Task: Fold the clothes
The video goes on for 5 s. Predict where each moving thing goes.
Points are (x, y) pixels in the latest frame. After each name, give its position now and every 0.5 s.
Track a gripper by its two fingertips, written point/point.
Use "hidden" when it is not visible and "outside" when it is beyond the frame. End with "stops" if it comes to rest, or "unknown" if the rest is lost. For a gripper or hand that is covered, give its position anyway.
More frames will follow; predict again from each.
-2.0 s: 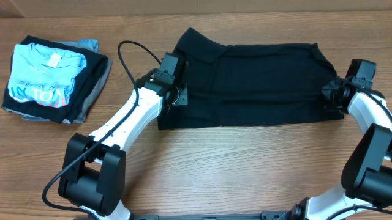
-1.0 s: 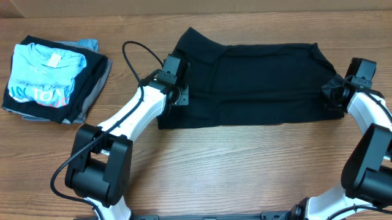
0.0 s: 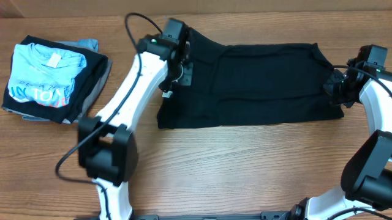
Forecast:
robot's left gripper: (181, 83)/(181, 83) (187, 90)/(187, 90) (181, 90)/(193, 90) (181, 90)/(193, 90) (181, 90)/(192, 91) (179, 90)/(191, 90) (178, 91)/(190, 91) (170, 90)/(181, 91) (152, 96)/(168, 96) (164, 112)/(176, 113) (166, 113)/(173, 114)
robot's right gripper: (325, 92)/(325, 92) (300, 95)/(300, 95) (255, 98)/(255, 98) (245, 98)/(245, 98) (243, 86)/(243, 86) (304, 79)/(304, 79) (313, 80)/(313, 80) (322, 88)/(323, 89) (320, 107)/(322, 108) (323, 109)/(324, 110) (323, 110)/(323, 110)

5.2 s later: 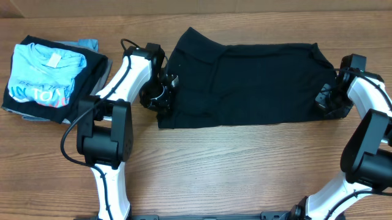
black t-shirt: (247, 84) (247, 83) (246, 82) (245, 82) (243, 81) (243, 81) (236, 81) stops
robot's left gripper: (167, 113)/(171, 114) (165, 106)/(165, 106) (162, 101)/(162, 101) (159, 102)/(162, 103) (154, 101)/(158, 101) (153, 100)/(157, 100) (145, 98)/(149, 98) stops
robot's right gripper: (323, 110)/(323, 110) (323, 110)/(323, 110) (324, 107)/(324, 107) (326, 98)/(348, 110) (338, 100)/(357, 108) (335, 92)/(344, 92) (314, 89)/(328, 85) (311, 87)/(321, 84) (316, 85)/(316, 85) (311, 87)/(318, 85) (310, 86)/(319, 83)

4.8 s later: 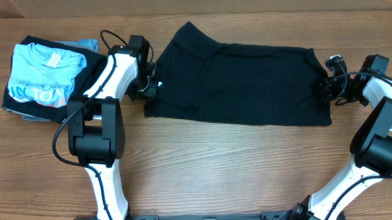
robot's left gripper: (144, 99)/(149, 99) (144, 99)/(149, 99) (144, 99)/(149, 99) (144, 99)/(149, 99) (143, 99)/(149, 99) (142, 94)/(151, 95) (131, 44)/(161, 44) (160, 23)/(189, 23) (191, 42)/(213, 43) (197, 39)/(212, 50) (207, 35)/(221, 48)
robot's right gripper: (311, 86)/(317, 85) (309, 86)/(319, 83) (312, 83)/(312, 83) (317, 84)/(317, 84) (324, 74)/(324, 74) (319, 72)/(333, 71) (336, 50)/(355, 51) (308, 52)/(331, 56) (307, 55)/(333, 60) (307, 58)/(333, 64) (314, 47)/(342, 49)

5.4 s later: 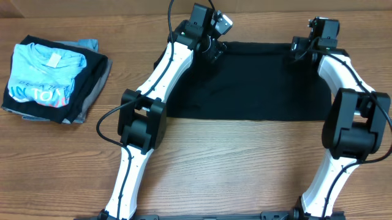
black t-shirt: (238, 78) (238, 78) (238, 78) (238, 78) (238, 78) (238, 78) (238, 78) (237, 79) (236, 82) (234, 85) (233, 89)
robot's left gripper: (206, 35)/(221, 49) (205, 38)/(221, 52) (206, 35)/(221, 49) (202, 44)/(216, 58) (203, 43)/(214, 54) (202, 48)/(213, 58) (202, 47)/(202, 48) (198, 45)/(198, 45) (191, 45)/(192, 45) (193, 60)/(194, 61) (198, 79)/(198, 79)
robot's right gripper: (296, 47)/(319, 50) (302, 55)/(310, 56) (307, 54)/(307, 54) (307, 55)/(307, 55) (307, 55)/(307, 55) (307, 55)/(307, 55) (307, 55)/(307, 55) (306, 60)/(306, 60) (315, 52)/(315, 52) (326, 79)/(326, 80) (325, 91)/(326, 91)

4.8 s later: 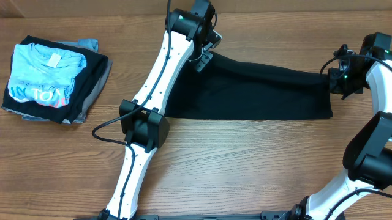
robot's left gripper: (196, 66)/(196, 66) (193, 84)/(193, 84) (194, 84)/(194, 84) (194, 85)/(194, 85) (194, 85)/(194, 85) (194, 85)/(194, 85) (194, 84)/(200, 87) (177, 78)/(202, 85) (161, 65)/(175, 66) (168, 64)/(179, 68) (173, 66)/(182, 70)
robot's right gripper: (326, 89)/(326, 89) (330, 94)/(330, 94) (329, 102)/(329, 102) (323, 109)/(323, 109) (320, 120)/(320, 120) (322, 95)/(345, 98) (308, 83)/(325, 88) stops

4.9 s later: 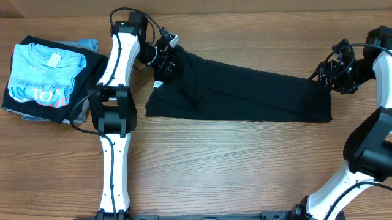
robot's left gripper: (172, 67)/(182, 71) (178, 65)/(186, 69) (186, 68)/(188, 69) (181, 63)/(182, 63) (168, 68)/(169, 68) (161, 59)/(177, 65) (156, 68)/(165, 76) (164, 63)/(173, 72) (174, 66)/(181, 74) (170, 72)/(176, 76) (171, 74)/(172, 75)

